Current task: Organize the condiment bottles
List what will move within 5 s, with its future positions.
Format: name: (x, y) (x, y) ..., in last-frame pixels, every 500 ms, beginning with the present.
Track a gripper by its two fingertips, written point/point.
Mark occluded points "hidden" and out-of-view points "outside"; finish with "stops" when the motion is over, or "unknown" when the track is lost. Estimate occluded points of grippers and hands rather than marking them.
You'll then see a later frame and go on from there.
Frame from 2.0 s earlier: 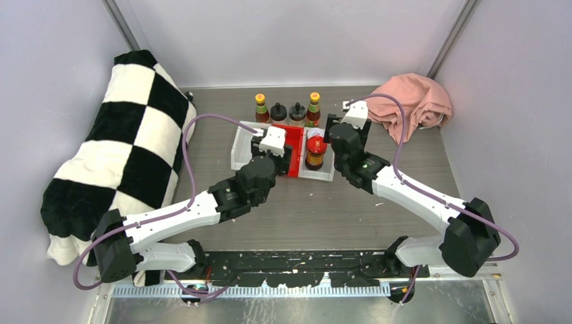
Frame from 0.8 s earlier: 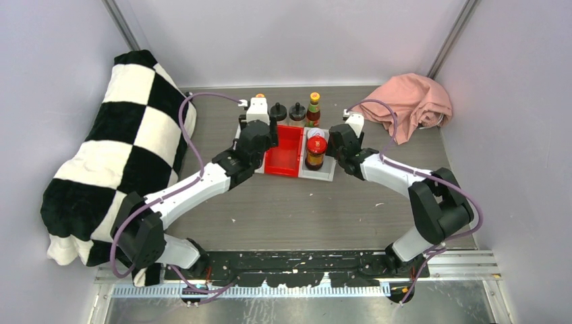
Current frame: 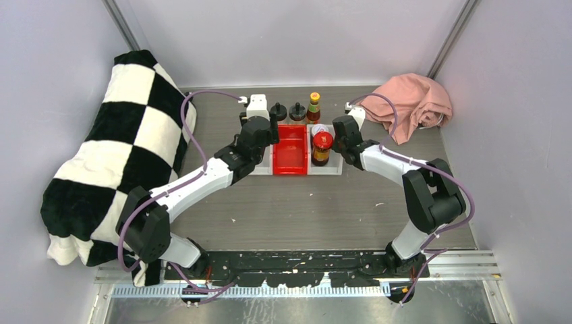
robot's left gripper: (258, 126)/(273, 125) (258, 123)/(274, 122) (257, 123)/(274, 122) (252, 117)/(269, 116) (256, 117)/(270, 116) (258, 109)/(271, 109) (256, 111)/(267, 110) (258, 105)/(266, 105) (261, 104)/(262, 104) (261, 102)/(261, 102) (251, 101)/(263, 100)
robot's right gripper: (339, 142)/(343, 143) (334, 142)/(352, 146) (336, 134)/(356, 138) (339, 124)/(359, 129) (338, 117)/(358, 122) (336, 117)/(356, 122) (335, 115)/(354, 120) stops

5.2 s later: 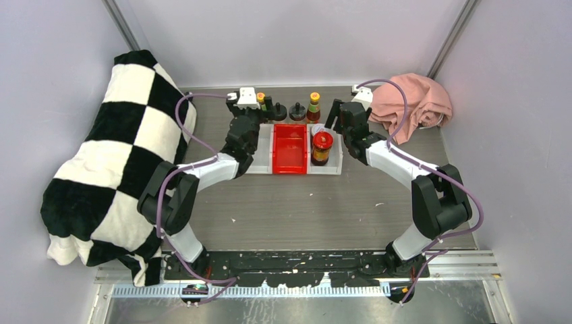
robot's left gripper: (245, 97)/(269, 96) (248, 100)/(270, 101) (249, 78)/(269, 77) (250, 84)/(269, 83) (253, 100)/(271, 99) (254, 103)/(272, 102) (255, 103)/(272, 102) (253, 101)/(269, 100) (254, 97)/(269, 96) stops

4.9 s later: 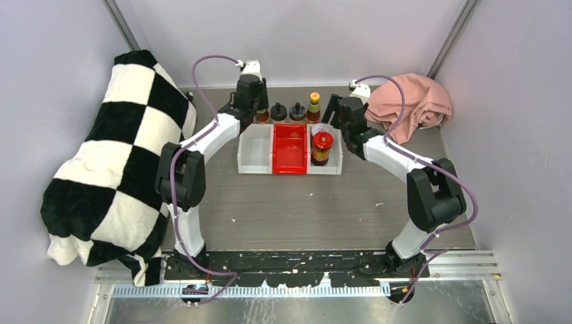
yellow-capped sauce bottle: (262, 109) (262, 109) (261, 109) (260, 107) (259, 104) (257, 97) (254, 95) (251, 102) (252, 118) (252, 124) (255, 126)
robot's left gripper: (256, 97)/(264, 97) (257, 96)/(266, 96) (257, 94)/(265, 94) (255, 88)/(264, 89) (254, 81)/(263, 81) (253, 72)/(262, 72) (247, 66)/(256, 66) (244, 75)/(254, 74) (242, 92)/(252, 91) (242, 99)/(252, 98) (246, 102)/(255, 102)

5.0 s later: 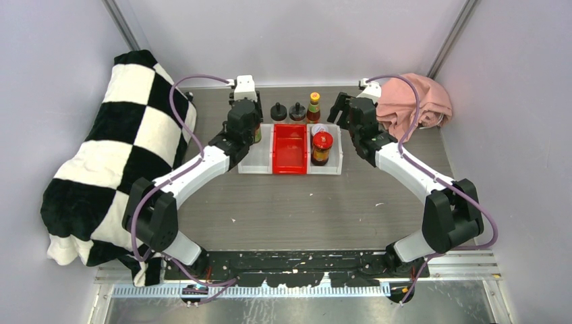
robot's left gripper: (245, 102)/(255, 101) (246, 105)/(256, 104) (243, 110)/(252, 109) (243, 110)/(252, 109) (243, 110)/(252, 109) (241, 109)/(255, 106) (240, 110)/(253, 107) (238, 108)/(251, 105) stops
robot's right gripper: (333, 109)/(352, 114) (332, 110)/(351, 115) (330, 110)/(349, 114) (322, 100)/(343, 104) (311, 98)/(332, 100) (303, 97)/(324, 97) (303, 98)/(321, 97) (309, 97)/(318, 97) (311, 97)/(320, 96) (315, 96)/(325, 95) (317, 91)/(327, 89)

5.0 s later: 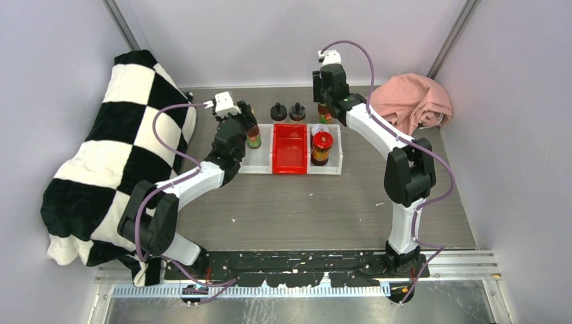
yellow-capped sauce bottle: (324, 106) (324, 101) (322, 100) (317, 94) (302, 105) (283, 122) (268, 136) (261, 141) (254, 141) stops
robot's left gripper: (235, 108)/(248, 104) (235, 108)/(247, 104) (231, 100)/(244, 97) (230, 100)/(242, 97) (221, 93)/(233, 89) (198, 87)/(211, 82) (185, 79)/(198, 75) (182, 78)/(195, 74) (184, 76)/(197, 72) (191, 72)/(204, 69) (199, 70)/(212, 67)
robot's right gripper: (317, 91)/(327, 89) (316, 81)/(326, 80) (315, 79)/(325, 78) (314, 67)/(325, 65) (295, 80)/(306, 77) (273, 104)/(283, 99) (255, 118)/(265, 113) (247, 127)/(256, 121) (236, 126)/(245, 120) (234, 127)/(243, 121) (242, 131)/(250, 126)

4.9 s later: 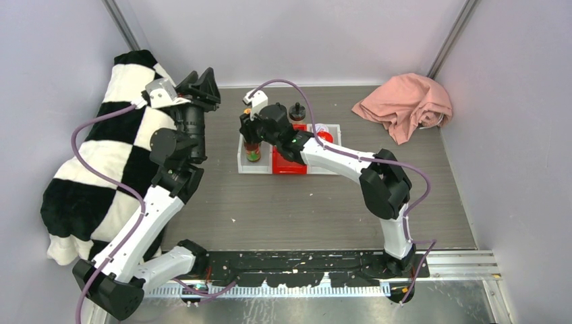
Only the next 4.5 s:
robot's left gripper: (197, 70)/(210, 67) (204, 70)/(216, 67) (208, 71)/(221, 68) (208, 71)/(223, 68) (208, 72)/(225, 68) (216, 69)/(234, 65) (227, 73)/(245, 70) stops
robot's right gripper: (240, 130)/(248, 125) (242, 129)/(250, 125) (242, 129)/(250, 125) (236, 129)/(251, 119) (251, 108)/(270, 99) (293, 88)/(315, 86) (294, 105)/(314, 104) (290, 112)/(309, 111) (287, 113)/(306, 112) (288, 113)/(304, 111)

